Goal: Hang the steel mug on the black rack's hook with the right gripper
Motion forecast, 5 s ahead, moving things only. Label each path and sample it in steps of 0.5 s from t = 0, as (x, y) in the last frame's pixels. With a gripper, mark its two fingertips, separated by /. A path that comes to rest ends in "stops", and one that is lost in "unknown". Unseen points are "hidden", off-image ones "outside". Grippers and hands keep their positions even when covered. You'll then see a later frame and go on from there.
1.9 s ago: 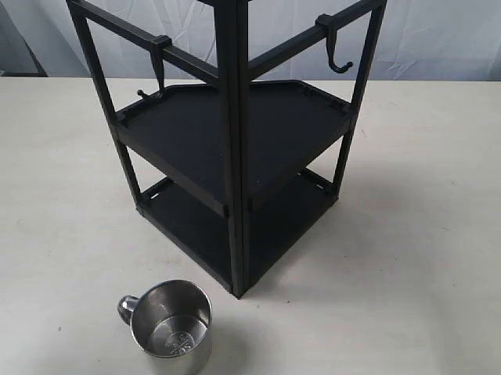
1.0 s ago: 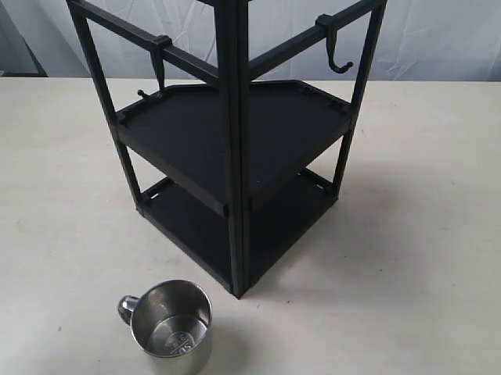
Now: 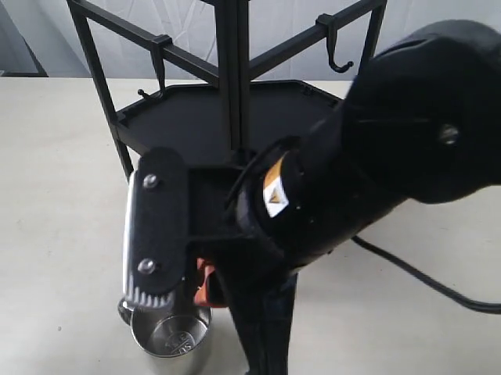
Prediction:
steel mug: (170, 326) (170, 326) (170, 326) (170, 326) (165, 326) (136, 321) (111, 293) (127, 272) (261, 200) (356, 140) (380, 146)
robot's right gripper: (203, 305)/(202, 284) outside/(172, 324) outside/(168, 332) outside/(170, 339) outside/(170, 373) (124, 340)/(125, 335) (109, 312)/(111, 306) (127, 296)/(128, 288) (291, 278)/(291, 267) (392, 191)/(393, 185) (378, 182)/(380, 177)

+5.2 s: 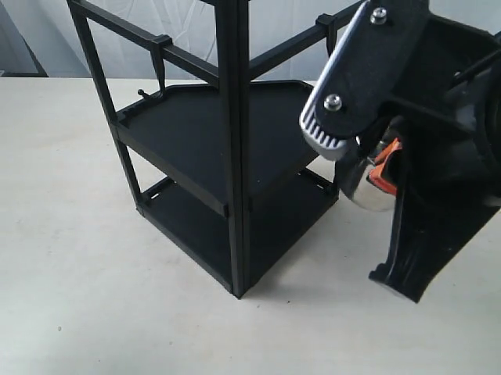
steel mug: (381, 160) (397, 104) hidden hidden hidden hidden hidden hidden hidden hidden hidden
black rack with hooks: (235, 142) (235, 142) (235, 142) (235, 142) (234, 142) (233, 142) (233, 141) (233, 141) (233, 142) (238, 144) (250, 147)
robot's right gripper: (381, 179)/(384, 175) (402, 119)/(405, 115) (363, 129)/(366, 125) (361, 125)/(363, 121) (352, 132)/(355, 128) (366, 137)/(368, 134) (333, 147)/(336, 143) (320, 174)/(322, 170) (317, 183)/(320, 180) (316, 189)/(319, 186) (299, 226)/(319, 198)

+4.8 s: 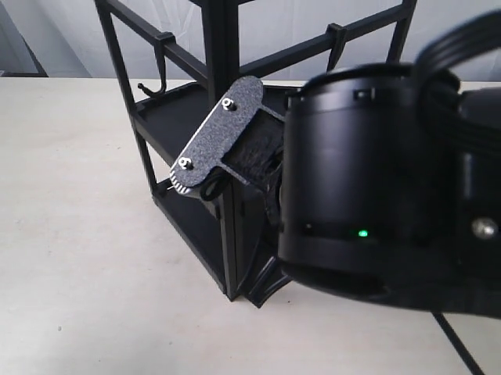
robot's right gripper: (300, 223)/(319, 198) (299, 226)/(320, 198) (294, 236)/(323, 197) (293, 233)/(326, 196) (294, 233)/(329, 197) (296, 228)/(333, 193) (298, 228)/(336, 192) (298, 239)/(337, 204) (310, 238)/(352, 201) (374, 156)/(374, 156) (353, 132)/(354, 131)

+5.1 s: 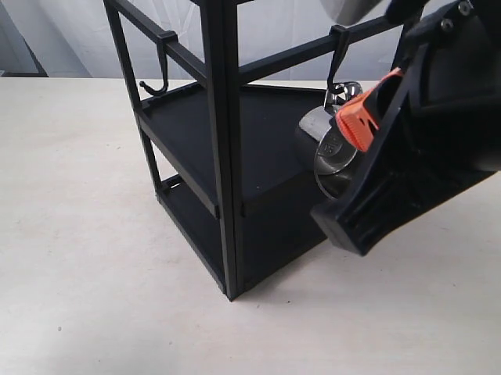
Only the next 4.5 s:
robot's right gripper: (344, 128)/(344, 127) (338, 93)/(338, 93) outside outside outside outside stops

